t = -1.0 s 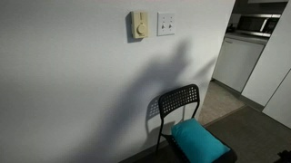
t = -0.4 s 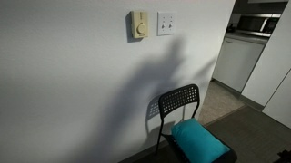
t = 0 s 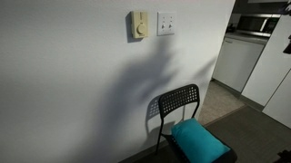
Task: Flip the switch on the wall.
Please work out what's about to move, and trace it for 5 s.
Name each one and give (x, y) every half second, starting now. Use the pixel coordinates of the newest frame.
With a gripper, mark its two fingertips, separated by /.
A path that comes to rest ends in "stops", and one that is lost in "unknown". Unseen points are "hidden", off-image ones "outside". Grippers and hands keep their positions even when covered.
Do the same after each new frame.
gripper: (288, 53)/outside (278, 48)/outside (274, 47)/outside (249, 40)/(266, 49) (238, 36)/(253, 46) (235, 45)/(253, 53) (217, 49)/(232, 56) (200, 46)/(212, 54) (186, 39)/(194, 48) (183, 37)/(191, 46) (174, 31)/(183, 42)

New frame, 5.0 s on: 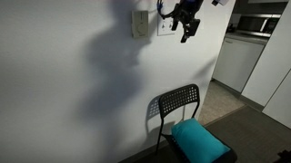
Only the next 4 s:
gripper: (174, 31)/(183, 42) (164, 33)/(171, 44) (161, 33)/(167, 43) (163, 30)/(169, 40) (163, 30)/(169, 41) (164, 27)/(169, 38) (164, 25)/(169, 37) (165, 25)/(170, 36) (171, 16)/(177, 28)

